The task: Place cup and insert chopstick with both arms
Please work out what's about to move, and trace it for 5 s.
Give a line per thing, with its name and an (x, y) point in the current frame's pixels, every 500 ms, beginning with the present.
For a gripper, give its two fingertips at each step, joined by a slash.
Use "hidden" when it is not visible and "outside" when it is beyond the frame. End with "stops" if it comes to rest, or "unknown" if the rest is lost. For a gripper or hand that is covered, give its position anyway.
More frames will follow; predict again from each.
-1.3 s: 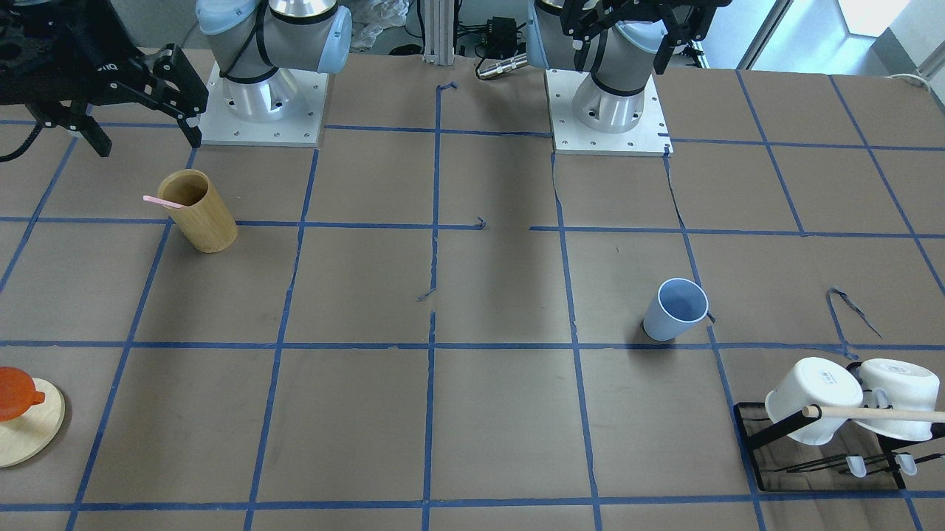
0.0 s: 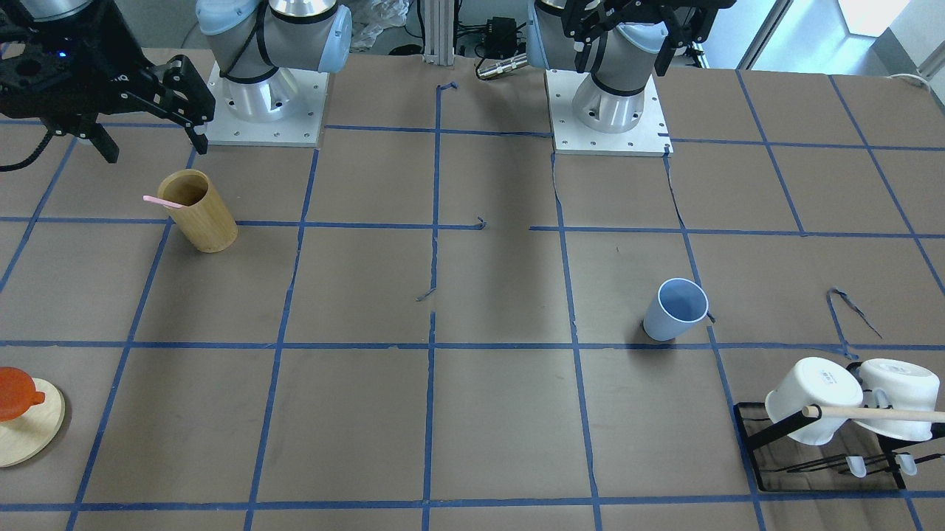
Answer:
light blue cup: (675, 310) (675, 310) (675, 310) (675, 310) (665, 312) (646, 318) (604, 315) (511, 293) (478, 282) (445, 271) (427, 265)
robot's left gripper: (653, 75)/(581, 71) (661, 108)/(590, 105) (649, 235)/(585, 231) (679, 317)/(620, 311) (677, 321)/(631, 317) (651, 321)/(645, 320) (577, 321)/(575, 321) (434, 265)/(431, 265) (406, 270)/(403, 271) (425, 267)/(388, 272) (498, 190)/(433, 189)
robot's right gripper: (202, 150)/(120, 158) (202, 149)/(121, 157) (203, 146)/(121, 154) (205, 164)/(127, 173) (160, 186)/(91, 203) (161, 196)/(97, 216) (173, 196)/(122, 213) (174, 197)/(140, 208) (167, 200)/(152, 205) (157, 201)/(151, 203) (134, 188)/(128, 189)

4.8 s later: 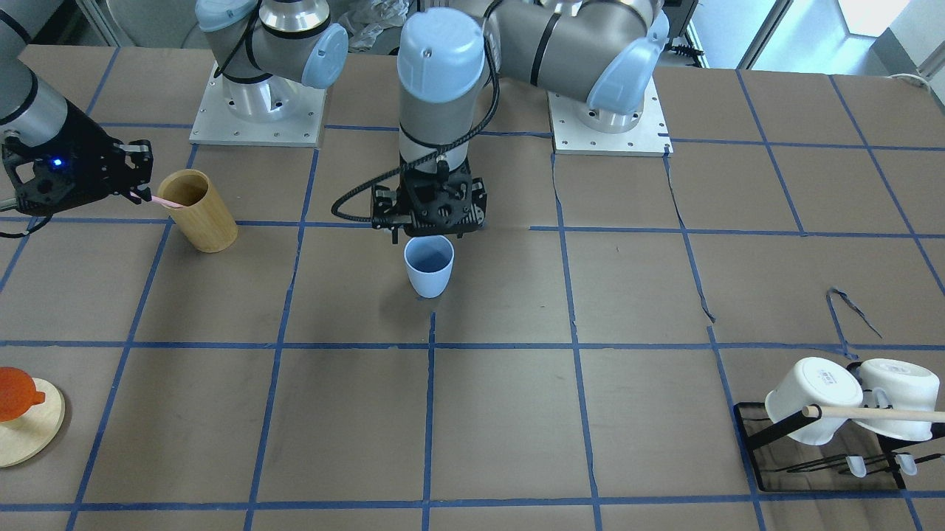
pink chopstick: (176, 205) (199, 205) (223, 205) (251, 205) (321, 205) (391, 205) (406, 221) (407, 241) (408, 260) stops
robot's left gripper: (454, 234)/(396, 238) (564, 143)/(494, 135) (649, 98)/(574, 89) (681, 111)/(606, 101) (698, 132)/(627, 125) (716, 144)/(643, 139) (705, 172)/(632, 165) stops
robot's right gripper: (147, 196)/(141, 198) (118, 176)/(112, 178) (110, 169)/(103, 171) (225, 178)/(218, 180) (358, 183)/(351, 183) (403, 180)/(396, 180) (412, 181)/(405, 181) (419, 185)/(402, 185) (438, 183)/(371, 184) (385, 192)/(314, 200) (301, 182)/(226, 192)

